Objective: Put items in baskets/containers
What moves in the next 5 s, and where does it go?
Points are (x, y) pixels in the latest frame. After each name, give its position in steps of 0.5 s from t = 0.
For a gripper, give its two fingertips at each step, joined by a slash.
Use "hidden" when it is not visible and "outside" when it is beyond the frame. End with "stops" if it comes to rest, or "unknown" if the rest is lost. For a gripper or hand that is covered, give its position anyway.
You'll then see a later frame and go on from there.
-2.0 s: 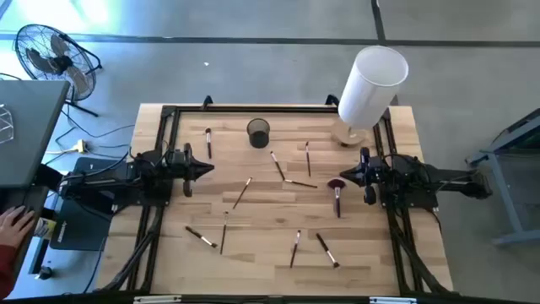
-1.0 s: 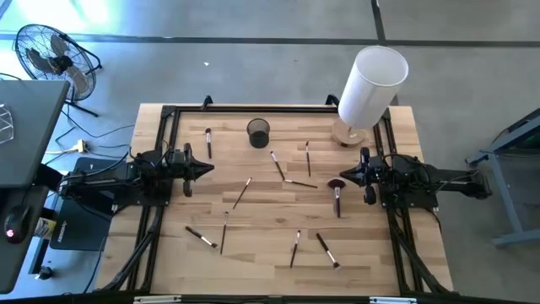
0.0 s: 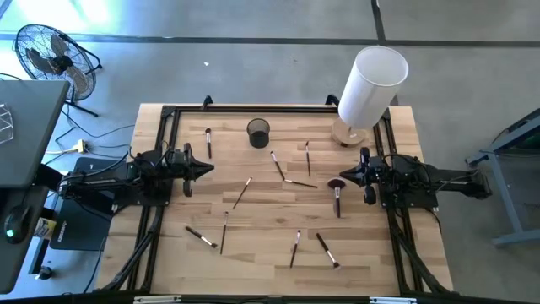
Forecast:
robot's left gripper: (214, 168)/(214, 169) (214, 168)/(214, 169) (214, 172)/(214, 173) (215, 161)/(215, 161) (227, 155)/(227, 155) (229, 137)/(229, 137) (217, 120)/(222, 122) (202, 127)/(209, 126) (204, 125)/(211, 124) (203, 129)/(210, 128) (205, 133)/(212, 132)

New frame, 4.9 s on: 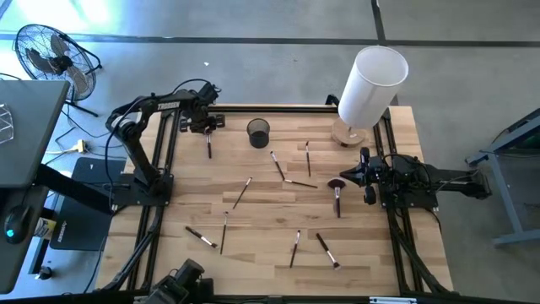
short makeup brush with silver ferrule: (208, 143) (208, 143) (222, 138) (244, 120) (262, 111) (259, 119) (257, 125) (256, 128) stops
robot's left gripper: (205, 132)/(212, 131) (208, 132)/(209, 132) (225, 120)/(225, 120) (249, 104)/(249, 104) (263, 98)/(263, 98) (258, 110)/(258, 110) (258, 112)/(260, 114) (256, 105)/(260, 111) (261, 119)/(265, 126) (263, 155)/(266, 161) (251, 189)/(251, 189)

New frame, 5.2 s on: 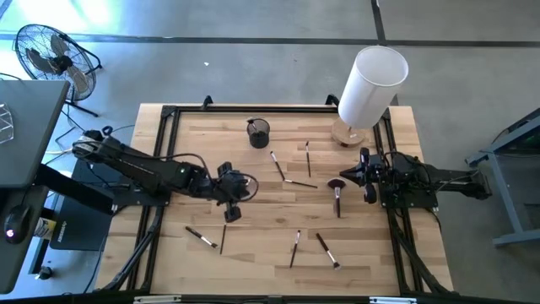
fan-shaped makeup brush: (337, 197) (337, 197) (337, 197) (337, 197) (337, 197) (337, 196) (337, 195) (339, 192) (324, 185) (267, 144) (262, 122)
robot's left gripper: (249, 194)/(249, 194) (235, 196)/(235, 196) (221, 188)/(221, 188) (220, 194)/(220, 194) (220, 196)/(220, 196) (220, 196)/(220, 196) (220, 196)/(220, 196) (219, 197)/(219, 197) (219, 196)/(219, 196) (221, 187)/(221, 187) (221, 187)/(221, 187)
robot's right gripper: (341, 174)/(341, 174) (336, 165)/(336, 165) (333, 157)/(333, 157) (335, 182)/(342, 181) (332, 193)/(342, 192) (334, 190)/(343, 188) (334, 186)/(343, 184) (334, 184)/(335, 184) (316, 181)/(317, 180) (265, 137)/(265, 136) (255, 109)/(255, 108)

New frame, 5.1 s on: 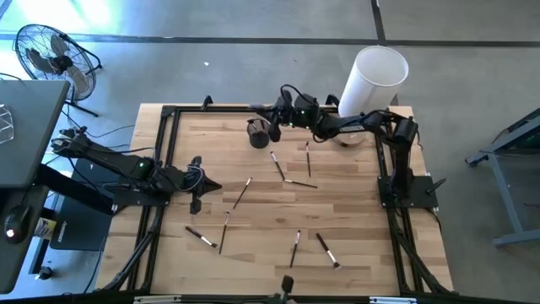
fan-shaped makeup brush: (261, 117) (258, 127) (257, 130) stops
long thin makeup brush: (224, 233) (224, 233) (224, 233) (224, 233) (224, 233) (224, 233) (224, 233) (224, 233) (224, 233) (230, 232) (237, 232)
robot's left gripper: (221, 187)/(221, 187) (223, 189)/(223, 189) (222, 193)/(222, 193) (225, 198)/(225, 198) (229, 197)/(229, 197) (226, 204)/(227, 204) (224, 210)/(224, 210) (225, 208)/(230, 210) (225, 212)/(230, 214) (226, 211)/(226, 211) (239, 211)/(239, 211)
robot's right gripper: (258, 112)/(258, 111) (261, 121)/(264, 115) (279, 129)/(281, 125) (306, 176)/(306, 175) (330, 191)/(330, 190) (338, 190)/(338, 190) (338, 191)/(338, 191) (336, 190)/(336, 190) (336, 191)/(336, 191) (336, 191)/(336, 191) (334, 195)/(335, 195)

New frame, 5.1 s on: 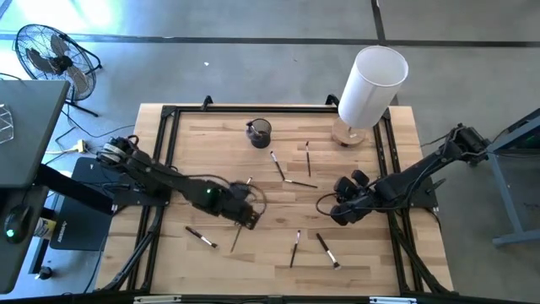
long thin makeup brush: (238, 231) (284, 176) (261, 121) (257, 119) (256, 127) stops
robot's left gripper: (249, 207)/(249, 207) (293, 168)/(293, 168) (266, 109)/(266, 109) (258, 104)/(258, 104) (258, 104)/(259, 109) (262, 110)/(264, 118) (256, 161)/(259, 167) (243, 188)/(243, 189) (218, 175)/(218, 175) (209, 175)/(209, 175) (208, 176)/(208, 176)
robot's right gripper: (332, 195)/(332, 195) (328, 194)/(328, 194) (324, 177)/(324, 177) (320, 165)/(321, 165) (320, 161)/(320, 161) (319, 167)/(319, 167) (318, 171)/(318, 171) (304, 165)/(304, 165) (303, 145)/(303, 145) (304, 143)/(308, 143) (306, 148)/(307, 148)

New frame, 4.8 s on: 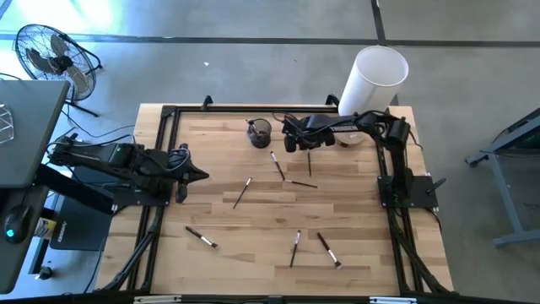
thin fine-tipped makeup brush: (309, 159) (309, 155) (289, 137) (260, 117) (259, 125) stops
robot's left gripper: (208, 176)/(208, 176) (209, 174)/(209, 174) (209, 170)/(209, 170) (209, 170)/(209, 170) (209, 166)/(209, 167) (209, 165)/(209, 166) (211, 164)/(211, 166) (215, 157)/(216, 159) (225, 156)/(229, 164) (244, 163)/(249, 170) (245, 172)/(251, 177)
robot's right gripper: (306, 146)/(309, 145) (305, 149)/(305, 149) (277, 116)/(277, 116) (257, 102)/(257, 102) (255, 113)/(255, 112) (257, 117)/(261, 112) (267, 127)/(271, 122) (275, 130)/(279, 125) (307, 162)/(312, 158) (321, 180)/(324, 177) (323, 184)/(324, 182)

